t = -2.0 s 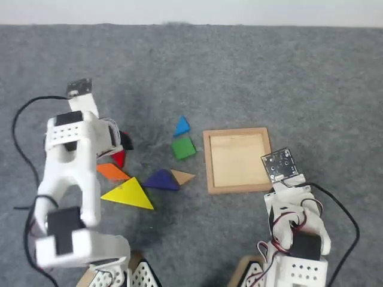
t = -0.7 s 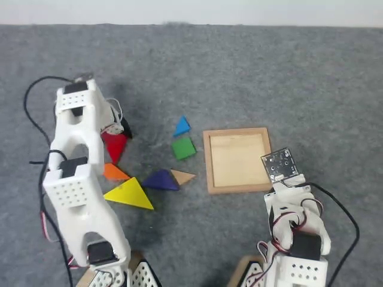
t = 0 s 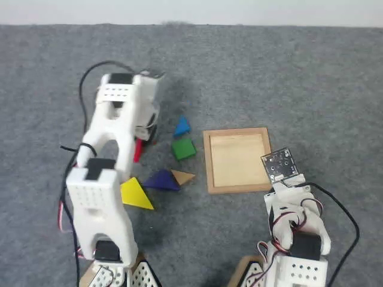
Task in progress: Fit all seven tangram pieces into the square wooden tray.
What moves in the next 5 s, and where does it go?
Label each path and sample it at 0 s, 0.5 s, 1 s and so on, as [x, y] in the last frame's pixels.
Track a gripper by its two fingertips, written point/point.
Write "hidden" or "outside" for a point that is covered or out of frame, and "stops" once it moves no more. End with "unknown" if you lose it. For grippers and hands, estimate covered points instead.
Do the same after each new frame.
red triangle: [132, 142] [141, 143] [197, 139] [220, 154] [221, 155] [221, 155] [235, 164] [242, 169] [243, 172] [246, 181] [247, 182]
square wooden tray: [238, 160] [238, 160] [238, 160] [238, 160] [238, 160] [238, 160] [238, 160] [238, 160] [238, 161] [242, 166] [242, 167]
left gripper: [148, 142]/[126, 136] [156, 144]/[134, 136] [211, 142]/[191, 132] [231, 159]/[212, 146] [231, 159]/[213, 146] [228, 154]/[210, 141] [229, 156]/[213, 145] [227, 148]/[215, 140] [230, 154]/[218, 146] [234, 175]/[223, 165] [212, 168]/[200, 158]

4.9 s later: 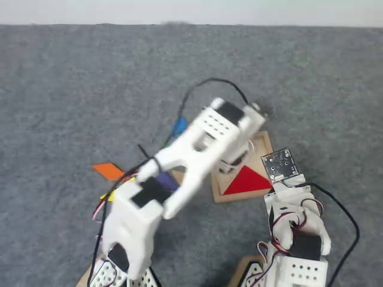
yellow triangle: [130, 195] [130, 195] [130, 195] [135, 187] [142, 177] [156, 171] [163, 170] [164, 173] [173, 166] [179, 160] [178, 160]
dark purple triangle: [162, 181] [162, 181] [162, 181] [165, 176] [170, 170] [178, 164] [183, 162] [183, 162] [185, 150] [187, 141] [188, 141]
small tan triangle: [182, 176] [182, 176] [182, 176] [184, 175] [187, 173] [193, 173] [196, 174] [197, 174] [202, 163] [205, 156] [205, 156]
green square: [184, 148] [184, 148] [184, 148] [184, 147] [184, 146] [186, 144] [187, 143] [187, 143] [188, 132] [189, 125] [189, 125]
small blue triangle: [182, 127] [182, 127] [182, 127] [182, 126] [183, 125] [183, 126] [183, 127] hidden [184, 111] hidden hidden
left gripper: [226, 170]/[215, 159] [156, 163]/[141, 152] [134, 208]/[118, 184] [132, 207]/[119, 182] [136, 196]/[125, 173] [145, 181]/[134, 163] [159, 174]/[147, 155] [160, 182]/[153, 157] [157, 179]/[153, 158] [162, 163]/[155, 147] [180, 166]/[172, 142]

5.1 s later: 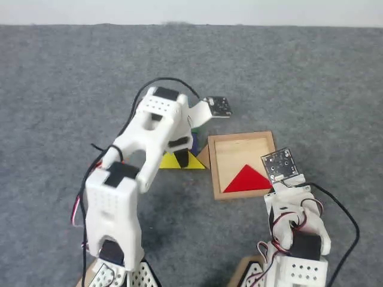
yellow triangle: [178, 160] [177, 158] [184, 154] [188, 154] [188, 155] [188, 155] [189, 153] [195, 149] [196, 160] [197, 167] [197, 167]
dark purple triangle: [189, 141] [189, 141] [193, 135] [195, 132] [195, 132] [195, 132] [195, 132] hidden hidden hidden hidden
small tan triangle: [205, 156] [205, 156] [209, 152] [210, 150] [210, 150] [210, 150] [212, 148] [218, 139] [218, 139] [218, 139] hidden
green square: [189, 125] [189, 124] [190, 119] hidden [191, 117] hidden hidden hidden hidden hidden [189, 112]
small blue triangle: hidden [184, 108] [185, 105] hidden hidden hidden hidden hidden hidden [181, 99] [181, 100]
square wooden tray: [244, 165] [244, 165] [247, 164] [248, 164] [248, 164] [248, 164] [249, 163] [254, 161] stops
left gripper: [184, 167]/[176, 141] [168, 168]/[170, 140] [174, 144]/[170, 126] [189, 136]/[177, 123] [186, 143]/[177, 125] [186, 157]/[181, 131] [193, 165]/[188, 136] [191, 157]/[189, 137] [192, 167]/[189, 147] [196, 179]/[192, 155] [201, 186]/[196, 158]

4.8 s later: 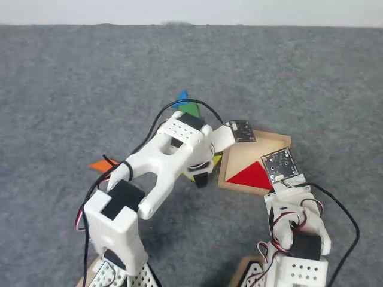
yellow triangle: [197, 167] [197, 167] [195, 166] [188, 164] [180, 165] [174, 164] [169, 163] stops
left gripper: [201, 187]/[195, 158] [202, 185]/[197, 157] [201, 182]/[196, 155] [198, 178]/[191, 151] [186, 178]/[181, 152] [177, 180]/[169, 153] [167, 181]/[157, 155] [163, 181]/[152, 155] [163, 180]/[152, 154] [163, 179]/[153, 153] [168, 152]/[161, 134]

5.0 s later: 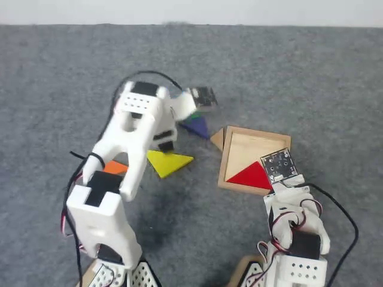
yellow triangle: [166, 161] [166, 163] [171, 162] [174, 162] [174, 164] [175, 169] stops
left gripper: [168, 152]/[161, 134] [160, 162]/[153, 141] [160, 180]/[153, 155] [175, 180]/[161, 157] [189, 175]/[169, 155] [187, 179]/[169, 159] [183, 187]/[168, 163] [182, 189]/[170, 163] [179, 184]/[169, 160] [177, 181]/[168, 158] [179, 188]/[168, 162]

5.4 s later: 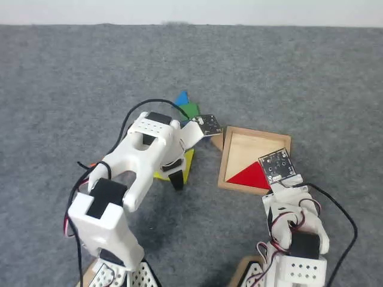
yellow triangle: [175, 169] [177, 169] [178, 169] [179, 171] [187, 182] [197, 199] stops
left gripper: [180, 190]/[169, 162] [185, 181]/[170, 160] [187, 182]/[173, 160] [188, 187]/[176, 163] [188, 194]/[178, 175] [191, 214]/[184, 193] [198, 209]/[187, 190] [207, 207]/[190, 189] [212, 213]/[190, 190] [209, 218]/[189, 192] [211, 217]/[191, 191]

